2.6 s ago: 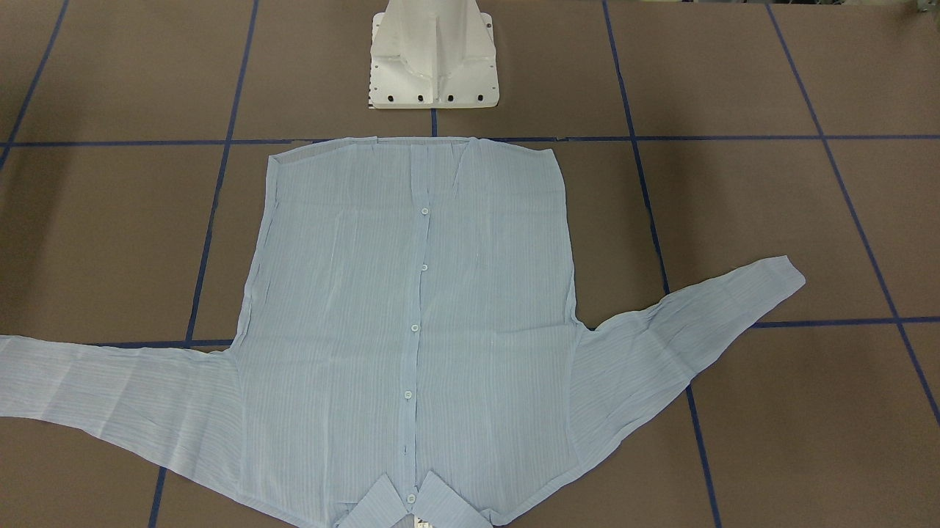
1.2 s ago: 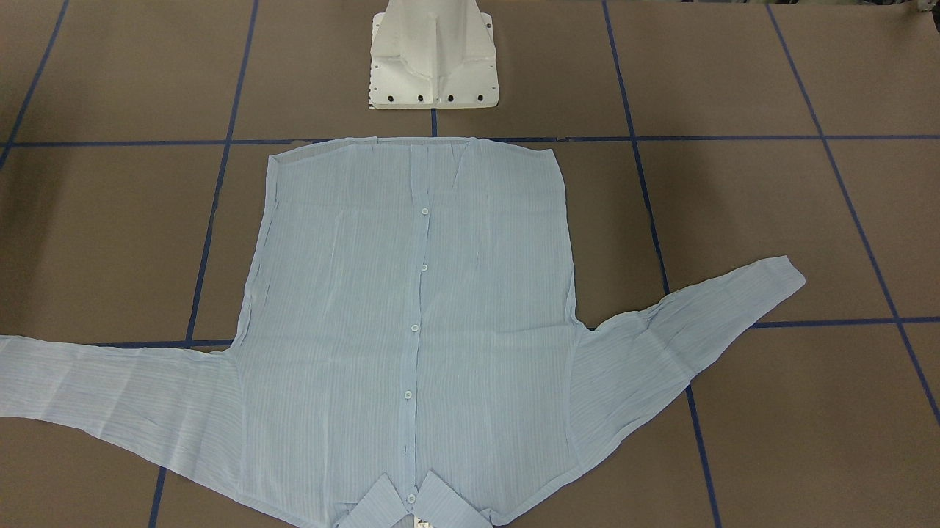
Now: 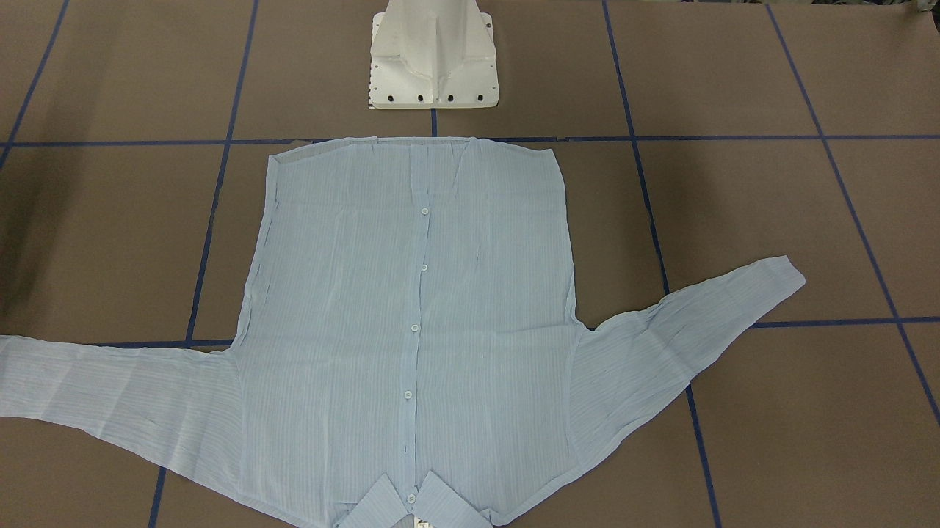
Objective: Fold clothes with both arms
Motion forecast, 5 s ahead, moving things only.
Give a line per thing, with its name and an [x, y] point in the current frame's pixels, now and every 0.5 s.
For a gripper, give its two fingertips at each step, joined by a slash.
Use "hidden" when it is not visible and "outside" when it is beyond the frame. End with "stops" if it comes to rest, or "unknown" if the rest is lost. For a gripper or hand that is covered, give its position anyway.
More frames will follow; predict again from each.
robot's right gripper: outside outside outside outside outside outside outside outside outside [74, 378]/[73, 379] [274, 368]/[273, 368]

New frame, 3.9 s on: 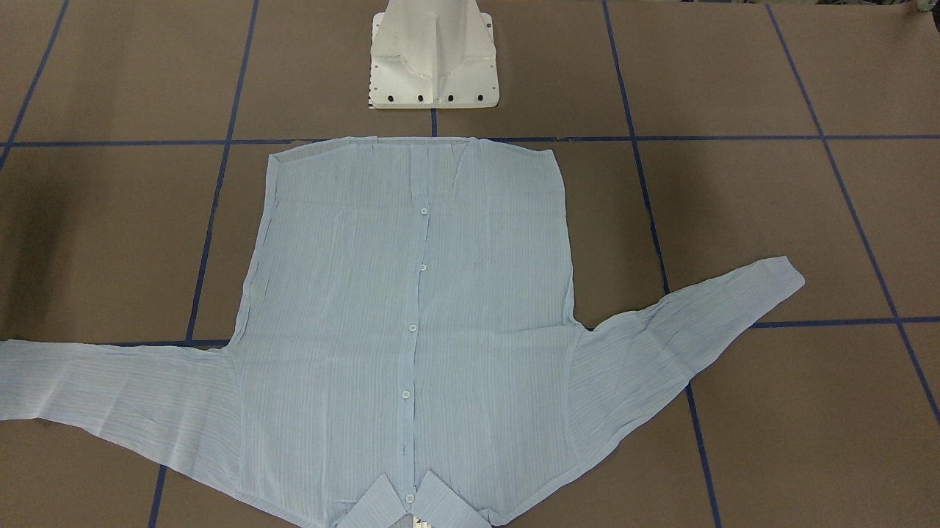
light blue button-up shirt: [405, 349] [415, 348] [424, 346] [433, 345] stops
robot's left gripper: outside outside outside outside outside outside outside outside outside/[907, 241] [827, 211]/[793, 220] [804, 222]/[775, 235]
robot's right gripper: outside [55, 375]/[54, 375] [249, 372]/[248, 372] [371, 367]/[370, 368] [434, 370]/[433, 370] [476, 365]/[473, 367] [526, 342]/[480, 362] [503, 328]/[443, 346] [390, 319]/[324, 329] [259, 304]/[187, 317] [219, 295]/[147, 309]

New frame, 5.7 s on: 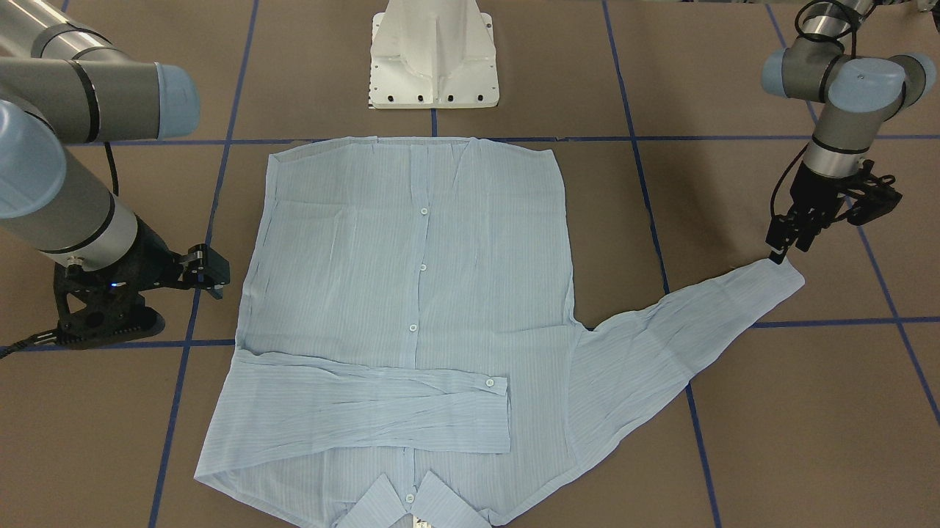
robot's left gripper: [800, 252]/[774, 263] [796, 257]/[773, 267] [792, 259]/[773, 267] [789, 261]/[774, 267] [790, 261]/[774, 267] [791, 261]/[775, 268] [782, 265]/[780, 265] [769, 265]/[769, 265] [752, 278]/[751, 278] [694, 307]/[694, 307] [598, 325]/[598, 325]
robot's right gripper: [218, 293]/[147, 307] [219, 293]/[148, 307] [218, 293]/[147, 307] [218, 293]/[147, 307] [217, 293]/[145, 307] [217, 293]/[146, 307] [215, 293]/[144, 306] [213, 290]/[142, 304] [200, 280]/[130, 293] [180, 274]/[110, 285] [165, 276]/[94, 286]

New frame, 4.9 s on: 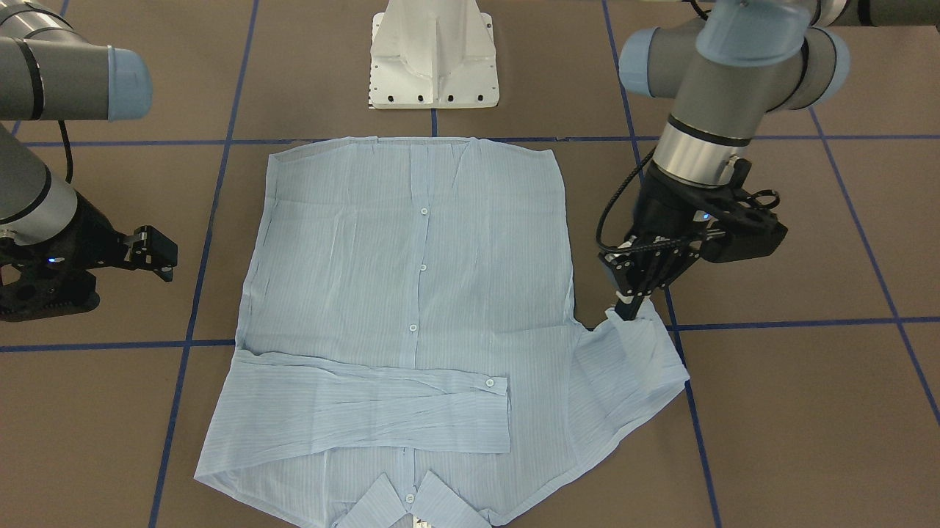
light blue button-up shirt: [426, 346] [419, 345] [413, 344] stops
robot's left gripper: [626, 317]/[626, 317] [504, 351]/[504, 351] [413, 343]/[413, 343] [376, 315]/[376, 315] [362, 298]/[362, 298] [353, 293]/[353, 293] [345, 308]/[345, 308] [314, 292]/[297, 291] [354, 290]/[298, 284] [401, 261]/[346, 254] [492, 202]/[437, 191]
robot's right gripper: [169, 276]/[97, 286] [156, 277]/[84, 286] [148, 276]/[77, 284] [144, 276]/[73, 283] [140, 276]/[70, 283] [139, 276]/[69, 283] [138, 277]/[68, 283] [139, 277]/[69, 284] [142, 275]/[72, 281] [153, 241]/[87, 247] [200, 199]/[148, 207]

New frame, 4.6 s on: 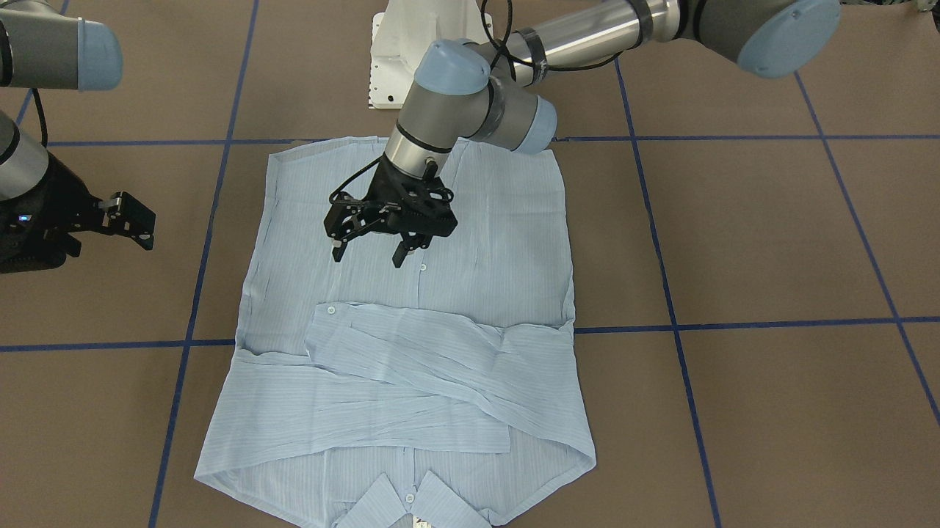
robot's left gripper: [420, 249]/[365, 242] [501, 197]/[446, 186] [511, 192]/[457, 181] [519, 189]/[465, 179] [522, 188]/[469, 178] stops
robot's right gripper: [162, 232]/[99, 238] [208, 191]/[159, 198] [258, 165]/[212, 169] [282, 161]/[237, 162] [295, 163]/[254, 163] [290, 163]/[252, 162] [283, 164]/[255, 163] [285, 159]/[259, 158] stops

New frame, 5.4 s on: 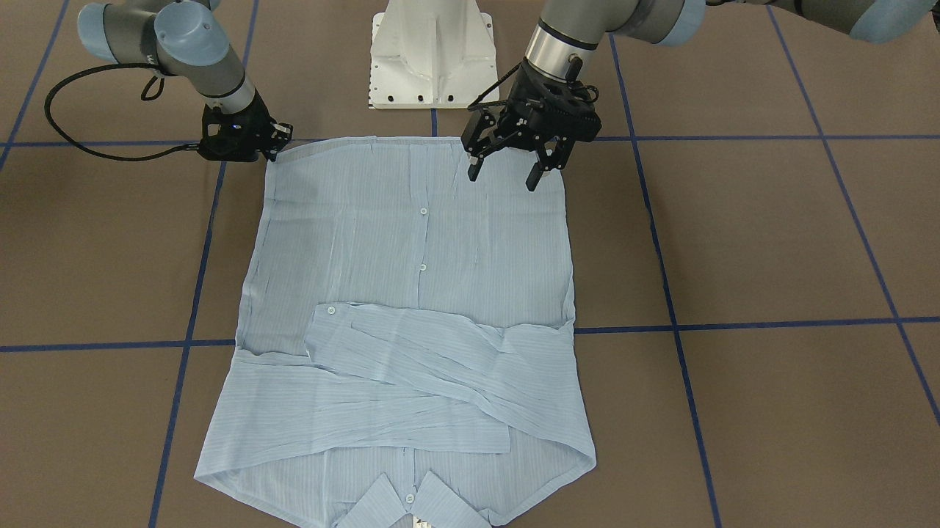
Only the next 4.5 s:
robot's left gripper: [526, 190]/[473, 180] [556, 190]/[506, 184] [580, 160]/[540, 160] [567, 146]/[530, 153] [561, 149]/[531, 156] [561, 155]/[536, 161] [558, 157]/[541, 162] [556, 158]/[543, 161] [551, 159]/[547, 161] [547, 154]/[547, 154]

